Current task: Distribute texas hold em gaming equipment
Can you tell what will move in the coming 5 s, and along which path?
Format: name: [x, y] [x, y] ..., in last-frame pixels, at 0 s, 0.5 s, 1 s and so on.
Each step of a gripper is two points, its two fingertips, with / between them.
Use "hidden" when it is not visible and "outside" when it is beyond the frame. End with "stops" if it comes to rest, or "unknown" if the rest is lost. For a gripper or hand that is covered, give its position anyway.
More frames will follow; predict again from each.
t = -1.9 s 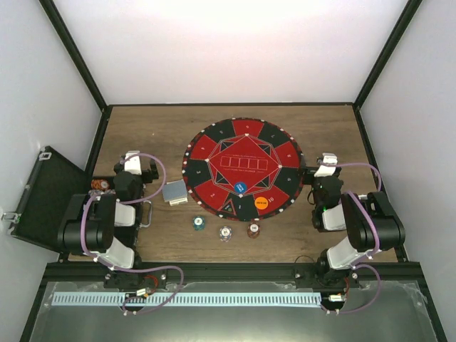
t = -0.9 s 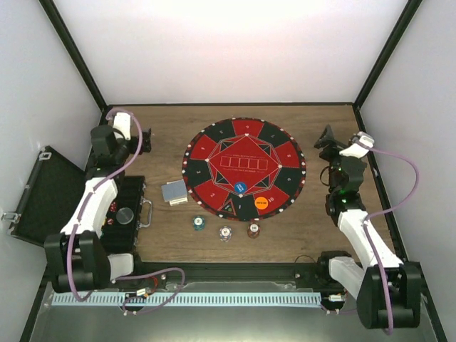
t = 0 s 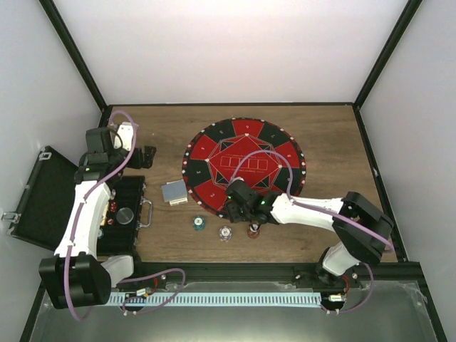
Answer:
black triangular all-in marker: [228, 208] [228, 208] [223, 201] [210, 182] [201, 170] stops
right gripper: [231, 219]/[226, 207] [230, 217]/[224, 207] [223, 208]/[219, 200] [211, 190]/[207, 182] [211, 178]/[206, 168] [228, 188]/[224, 177] [237, 197]/[234, 187] [238, 194]/[234, 185] [243, 162]/[241, 153] [243, 150]/[242, 141] [244, 147]/[242, 138]

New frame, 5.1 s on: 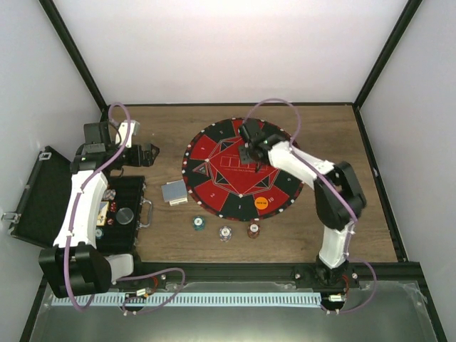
orange big blind button: [261, 203] hidden hidden hidden [283, 196] [283, 196] hidden hidden hidden hidden hidden
left gripper: [159, 148]/[155, 159] [159, 148]/[155, 159] [158, 147]/[154, 158] [158, 146]/[154, 157] [157, 146]/[152, 157] [152, 152]/[148, 162] [151, 156]/[147, 167] stops
right gripper: [244, 160]/[242, 150] [256, 208]/[253, 198] [254, 207]/[251, 197] [263, 202]/[261, 193] [264, 196]/[262, 187] [227, 197]/[222, 184] [200, 227]/[192, 216] [199, 228]/[190, 218] stops

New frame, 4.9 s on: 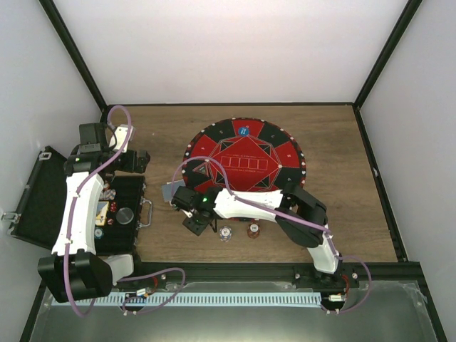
right gripper: [197, 229]/[190, 221] [197, 228]/[191, 220] [197, 225]/[190, 217] [206, 190]/[200, 181] [206, 188]/[201, 180] [206, 187]/[201, 180] [203, 194]/[197, 184] [197, 231]/[189, 222] stops

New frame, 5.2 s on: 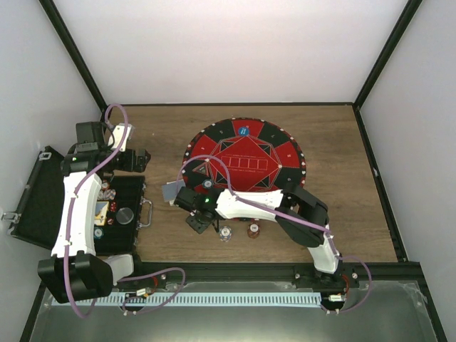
right gripper: [198, 228]/[192, 221] [219, 182]/[215, 173] [242, 143]/[240, 134] [247, 145]/[245, 135] [242, 146]/[239, 136] [225, 177]/[221, 167] [205, 216]/[199, 207] [197, 232]/[190, 224] [198, 231]/[191, 224] [203, 223]/[196, 216] [234, 206]/[229, 198]

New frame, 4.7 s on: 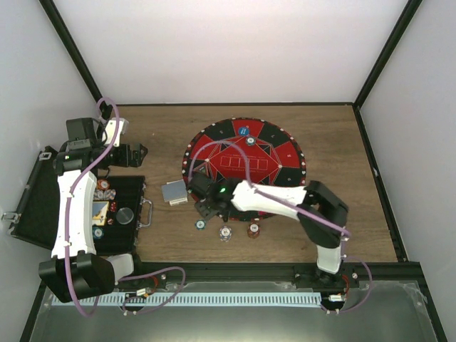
left gripper: [147, 149]/[142, 160] [147, 149]/[142, 160] [147, 149]/[142, 160] [148, 149]/[143, 160] [148, 149]/[143, 160] [148, 150]/[143, 161] [149, 153]/[144, 163] [150, 158]/[145, 168] stops
right gripper: [207, 216]/[199, 208] [258, 198]/[255, 189] [262, 199]/[260, 190] [249, 210]/[244, 200] [232, 224]/[225, 214] [226, 235]/[218, 225] [226, 239]/[218, 230] [227, 239]/[220, 230] [227, 237]/[220, 229] [223, 231]/[216, 223] [220, 215]/[213, 206]

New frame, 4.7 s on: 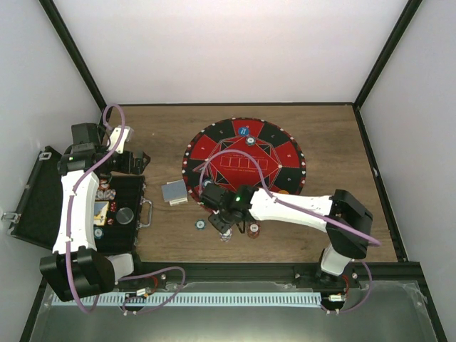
right gripper: [222, 229]/[214, 220] [218, 203]/[212, 194] [214, 176]/[210, 169] [211, 175]/[206, 166] [211, 173]/[206, 163] [213, 170]/[208, 159] [221, 234]/[213, 224] [221, 240]/[212, 231] [223, 239]/[216, 231] stops

